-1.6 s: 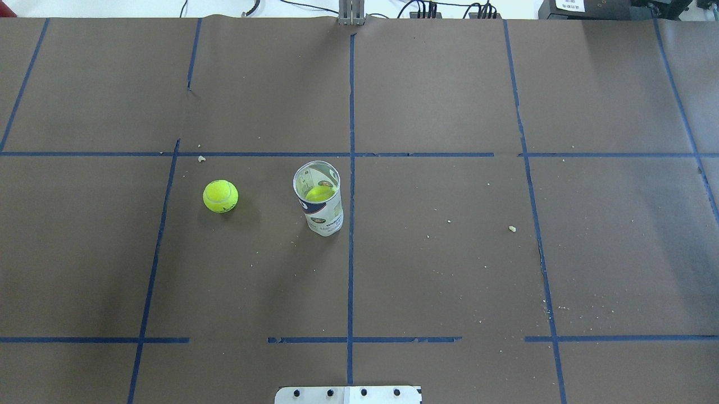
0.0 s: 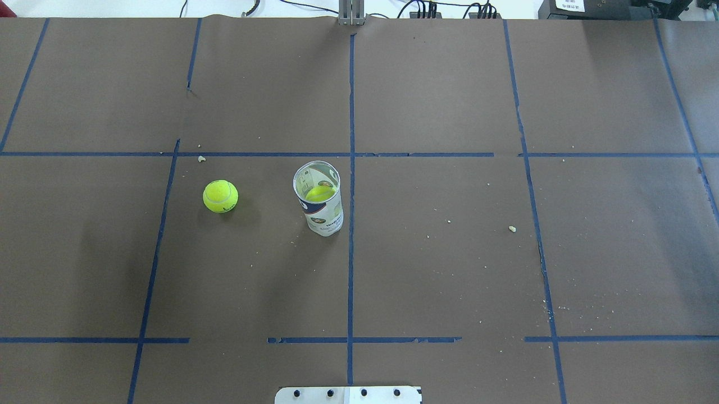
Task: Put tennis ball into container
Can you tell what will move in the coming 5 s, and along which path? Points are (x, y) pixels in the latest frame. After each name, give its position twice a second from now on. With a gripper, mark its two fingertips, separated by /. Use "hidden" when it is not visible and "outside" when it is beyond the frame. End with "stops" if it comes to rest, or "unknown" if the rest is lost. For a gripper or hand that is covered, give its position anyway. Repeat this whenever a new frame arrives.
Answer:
yellow tennis ball: (220, 196) (220, 196) (220, 196) (220, 196) (220, 196) (220, 196) (220, 196) (223, 193) (243, 183) (271, 169) (298, 158)
robot's left gripper: outside (87, 149)/(127, 140) (164, 175)/(204, 158) (189, 195)/(229, 178) (197, 206)/(236, 191) (202, 211)/(241, 196) (205, 204)/(243, 190) (210, 199)/(241, 188) (206, 169)/(236, 155) (255, 157)/(286, 132) (291, 180)/(321, 156)

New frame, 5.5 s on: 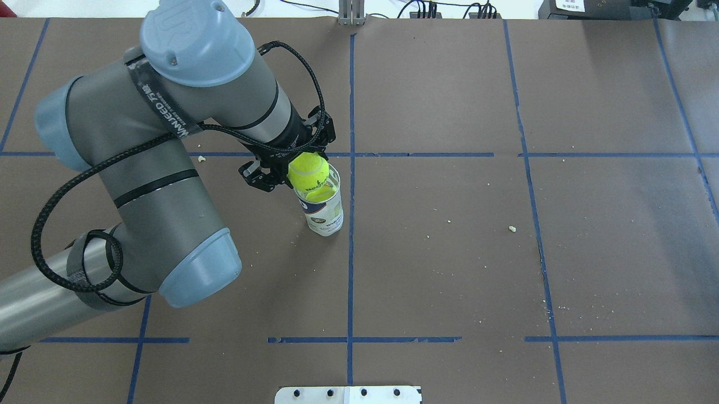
yellow tennis ball: (308, 171) (310, 173) (318, 187) stops
robot's left gripper: (292, 182)/(321, 159) (292, 183)/(323, 159) (284, 186)/(327, 152) (212, 142)/(261, 120) (11, 75)/(63, 73) outside outside outside outside outside outside

